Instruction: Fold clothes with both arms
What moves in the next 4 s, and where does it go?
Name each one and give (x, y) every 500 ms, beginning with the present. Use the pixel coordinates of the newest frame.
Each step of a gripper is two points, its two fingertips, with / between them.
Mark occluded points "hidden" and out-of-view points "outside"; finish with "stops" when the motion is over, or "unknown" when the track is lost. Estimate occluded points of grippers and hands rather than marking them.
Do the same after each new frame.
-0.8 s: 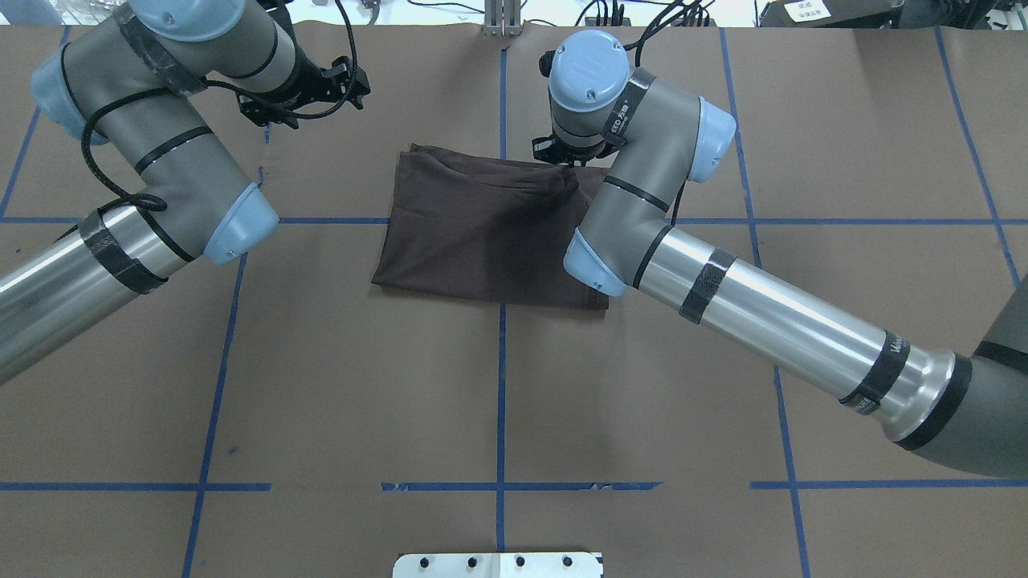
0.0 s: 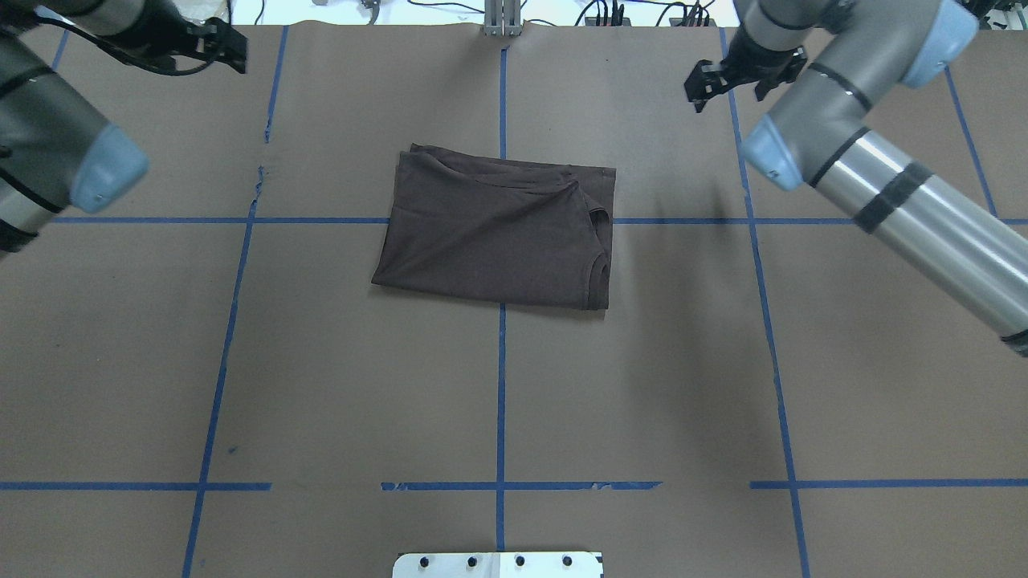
robot's left gripper: (169, 68)/(234, 67) outside outside outside outside outside outside outside outside
robot's right gripper: (703, 109)/(759, 98) (954, 124)/(1009, 110) outside outside outside outside outside outside outside

